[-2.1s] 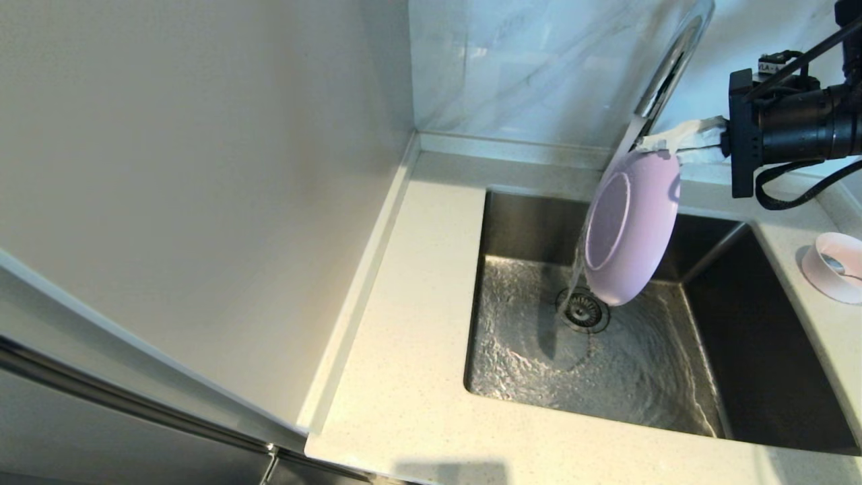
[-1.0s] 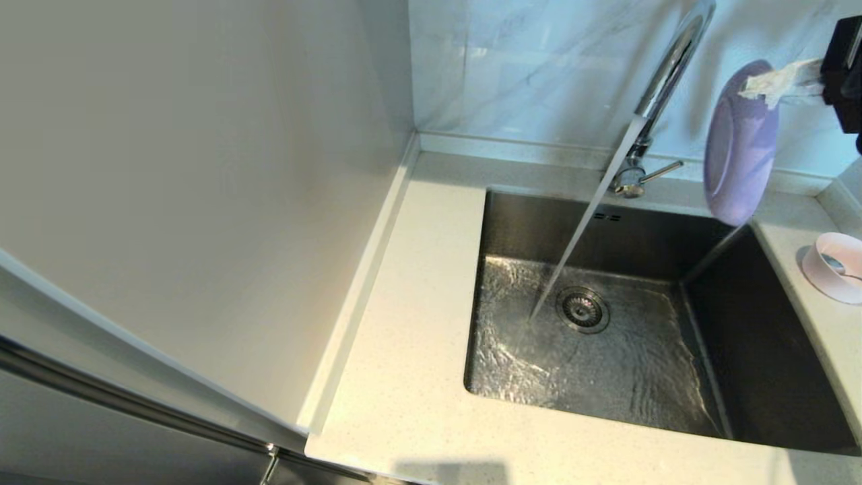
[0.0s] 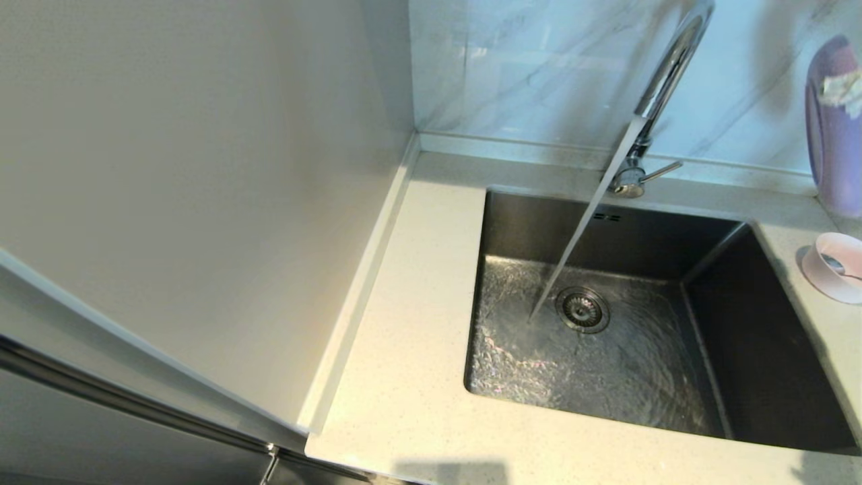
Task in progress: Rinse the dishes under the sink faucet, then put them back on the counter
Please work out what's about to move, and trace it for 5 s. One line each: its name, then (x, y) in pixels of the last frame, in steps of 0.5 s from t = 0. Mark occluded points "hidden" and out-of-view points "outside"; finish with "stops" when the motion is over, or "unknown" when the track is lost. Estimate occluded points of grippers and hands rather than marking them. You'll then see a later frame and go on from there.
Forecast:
purple plate: (839, 128) hidden hidden hidden (857, 334) (857, 367) (858, 370) (855, 382) (853, 387) (853, 391) (853, 395)
robot's right gripper: (861, 86) outside outside outside outside outside outside outside outside outside outside

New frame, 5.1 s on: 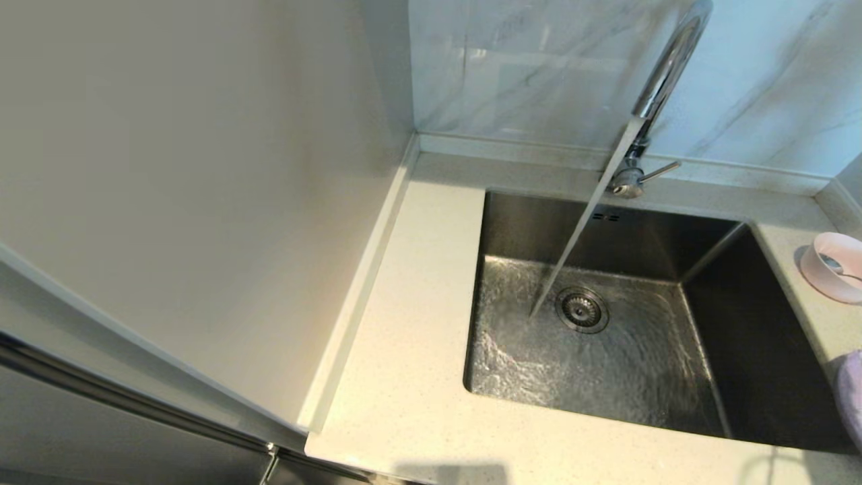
robot's right gripper: outside outside (814, 270) (729, 226) (697, 202) (688, 185) (680, 177) (689, 145) (695, 152) (723, 226) outside

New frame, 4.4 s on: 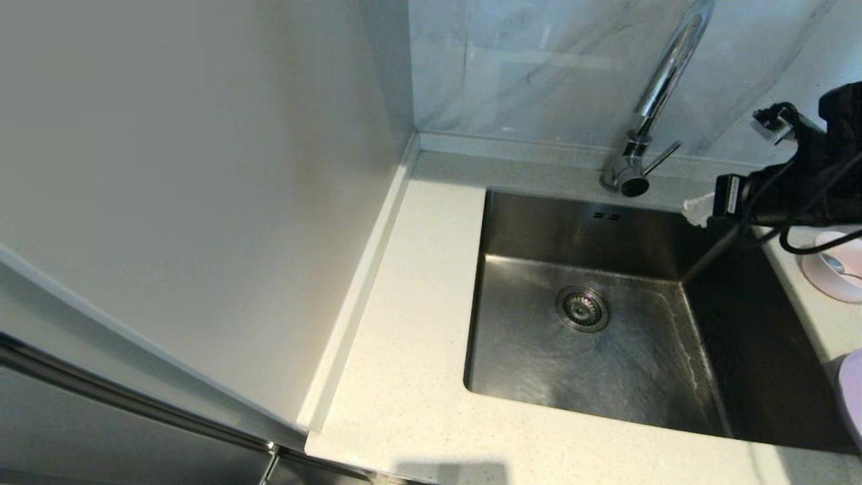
robot's right gripper: (706, 208) (846, 271) outside stops

